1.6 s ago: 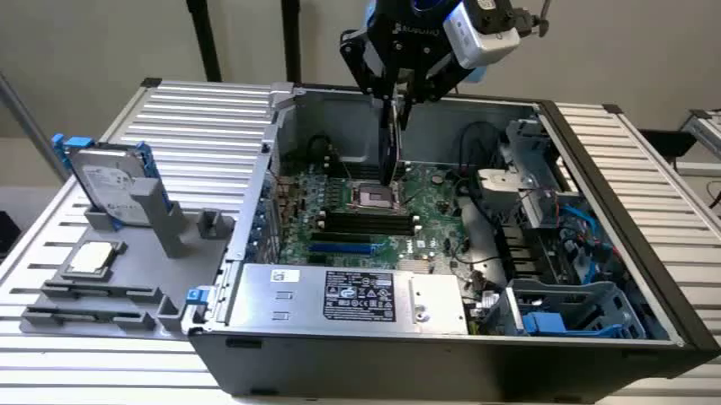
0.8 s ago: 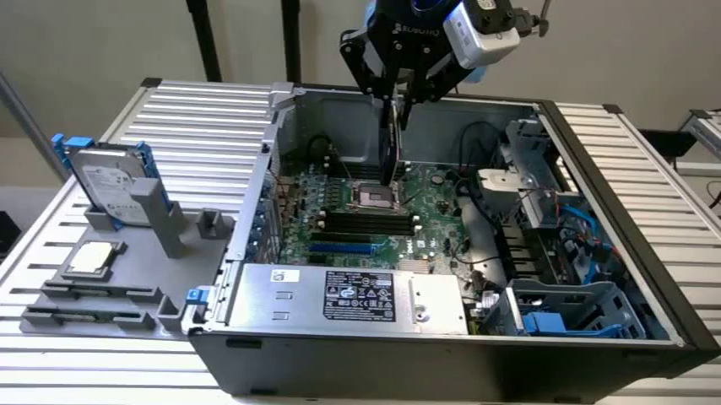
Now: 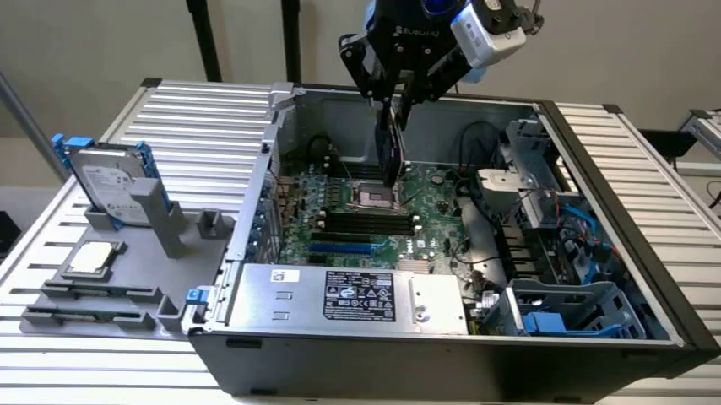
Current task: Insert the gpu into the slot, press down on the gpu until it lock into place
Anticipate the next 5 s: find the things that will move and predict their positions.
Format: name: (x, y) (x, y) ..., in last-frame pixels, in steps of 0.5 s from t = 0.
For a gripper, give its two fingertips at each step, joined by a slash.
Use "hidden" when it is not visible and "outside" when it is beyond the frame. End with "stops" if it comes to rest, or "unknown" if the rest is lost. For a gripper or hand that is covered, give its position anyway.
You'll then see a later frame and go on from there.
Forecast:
graphics card: (389, 138) (387, 138) (385, 138) (382, 139) (380, 139) (378, 139) stops
gripper: (397, 125)/(383, 125) (395, 126)/(382, 126) (394, 127)/(381, 128) (393, 128)/(380, 130) (392, 129)/(380, 132) (391, 130)/(379, 134) (390, 132)/(380, 136) (390, 134)/(381, 139) stops

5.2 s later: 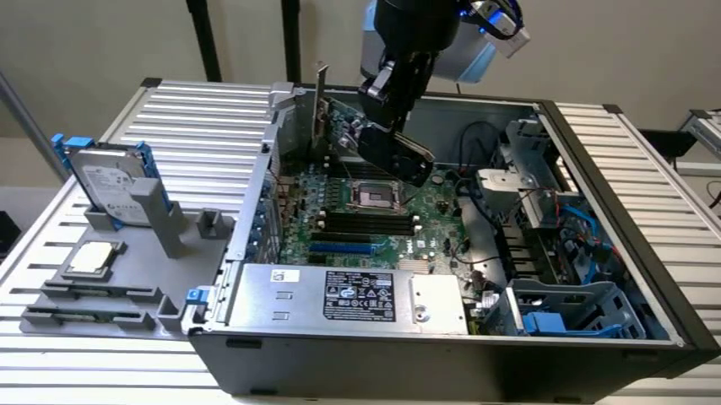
graphics card: (374, 143) (374, 144) (374, 146) (374, 149) (374, 152) (375, 155) (371, 162) (366, 170) (360, 179) (355, 187) (350, 196)
gripper: (390, 134)/(384, 141) (390, 135)/(384, 143) (390, 137)/(386, 145) (390, 138)/(387, 147) (391, 140)/(389, 149) (391, 142)/(390, 151) (389, 146)/(390, 155) (388, 155)/(389, 164) (385, 168)/(385, 178) (369, 176)/(369, 186) (364, 185)/(364, 196)

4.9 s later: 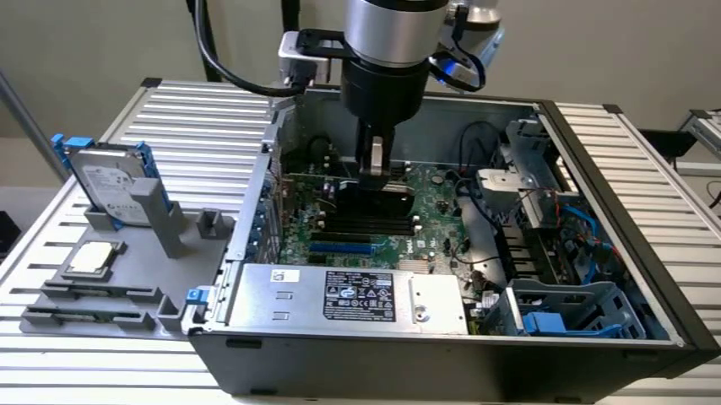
graphics card: (350, 195) (349, 200) (348, 204) (347, 206) (346, 208) (344, 213) (343, 217) (341, 220) (339, 222) stops
gripper: (364, 184)/(364, 194) (363, 190)/(364, 201) (362, 195)/(362, 205) (362, 196)/(362, 206) (361, 200)/(361, 210) (361, 205)/(361, 215) (360, 209)/(360, 219) (357, 212)/(357, 222) (355, 214)/(355, 224) stops

